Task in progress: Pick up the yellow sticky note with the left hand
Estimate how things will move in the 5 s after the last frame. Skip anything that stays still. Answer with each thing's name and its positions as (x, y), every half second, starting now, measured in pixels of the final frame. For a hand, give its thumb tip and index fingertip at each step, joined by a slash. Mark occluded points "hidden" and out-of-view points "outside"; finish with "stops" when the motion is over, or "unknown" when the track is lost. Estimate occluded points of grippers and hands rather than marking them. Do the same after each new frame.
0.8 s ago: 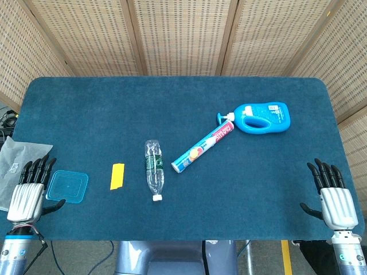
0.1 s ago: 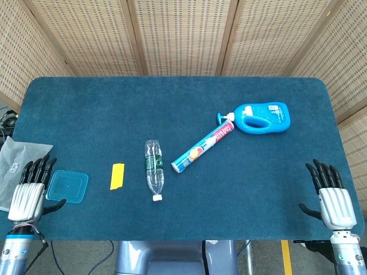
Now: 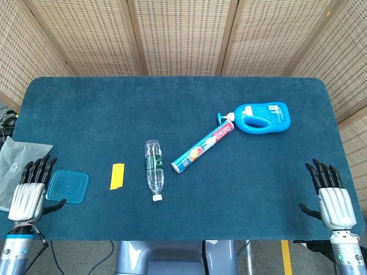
left robot hand: (65, 200)/(57, 159) (68, 200)/(58, 159) (90, 190)/(86, 154) (109, 186)/(110, 154) (118, 190)/(121, 159) (118, 188)/(121, 159) (114, 180)/(118, 156) (114, 176)/(119, 153) (110, 185)/(113, 161) (113, 188)/(116, 166) (115, 188)/(117, 167)

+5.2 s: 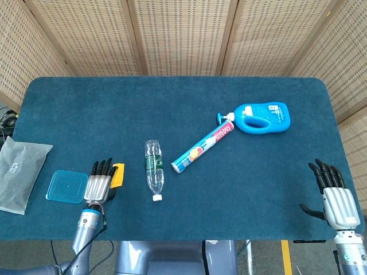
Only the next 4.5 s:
yellow sticky note: (117, 176) (117, 176) (118, 175) (118, 174) (118, 172) (117, 169) (115, 164) (114, 155) (125, 157) (148, 192)
left robot hand: (115, 187)/(117, 167) (114, 187)/(116, 167) (115, 187)/(118, 173) (115, 185)/(116, 181) (115, 181)/(116, 179) (114, 171)/(115, 168) (111, 161)/(111, 158) (107, 152)/(107, 149) (117, 158)/(117, 154) (138, 194)/(138, 190)

